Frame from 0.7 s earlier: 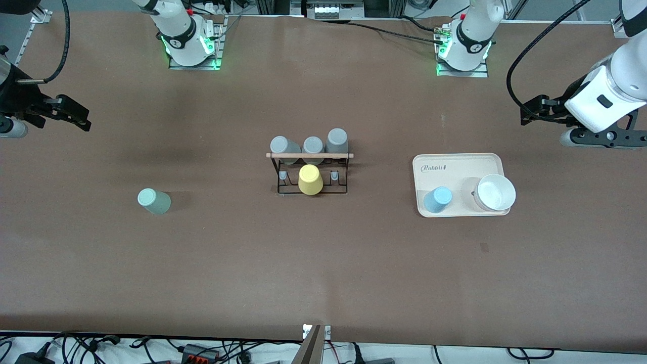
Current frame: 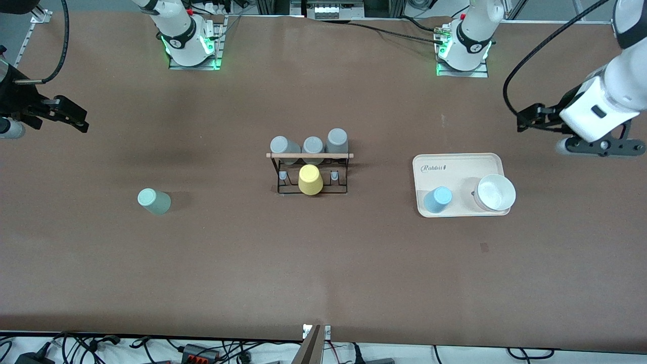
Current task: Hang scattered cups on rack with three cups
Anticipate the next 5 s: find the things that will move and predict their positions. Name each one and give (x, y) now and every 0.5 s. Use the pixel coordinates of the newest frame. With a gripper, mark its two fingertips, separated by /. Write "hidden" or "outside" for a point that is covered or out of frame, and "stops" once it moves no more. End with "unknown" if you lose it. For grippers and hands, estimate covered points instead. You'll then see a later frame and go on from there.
light blue cup: (438, 199) (438, 199) (438, 199) (438, 199) (438, 199) (438, 199) (406, 191) (369, 178) (347, 169) (336, 170) (334, 174)
robot's left gripper: (520, 127)/(561, 129) (461, 180)/(493, 184) (435, 198)/(463, 202) (431, 198)/(459, 202) (429, 195)/(452, 199) (431, 199)/(450, 202) (404, 192)/(423, 192) (351, 174)/(371, 168) (338, 168)/(358, 161) (328, 169)/(347, 163) (328, 173)/(348, 167)
robot's right gripper: (42, 126)/(84, 129) (43, 131)/(85, 134) (44, 129)/(86, 132) (44, 127)/(87, 129) (50, 127)/(93, 128) (59, 134)/(100, 136) (87, 159)/(123, 161) (118, 188)/(149, 188) (119, 195)/(148, 194) (129, 197)/(157, 195) (135, 197)/(160, 196)

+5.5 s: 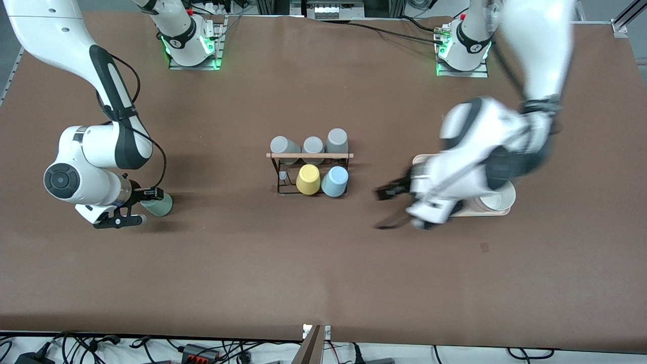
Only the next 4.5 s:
pale green cup: (157, 201) (156, 199) (198, 180) (247, 169) (277, 173) (285, 176) stops
robot's left gripper: (380, 190)/(408, 177) (463, 159)/(499, 148) (491, 136)/(531, 130) (504, 128)/(542, 125) (506, 118)/(546, 116) (509, 118)/(548, 117) stops
robot's right gripper: (139, 199)/(158, 197) (133, 194)/(154, 192) (175, 170)/(199, 166) (230, 160)/(252, 158) (261, 164)/(282, 162) (268, 167)/(289, 165) (269, 172)/(292, 170) (244, 187)/(277, 187) (142, 188)/(179, 193) (70, 157)/(111, 162)

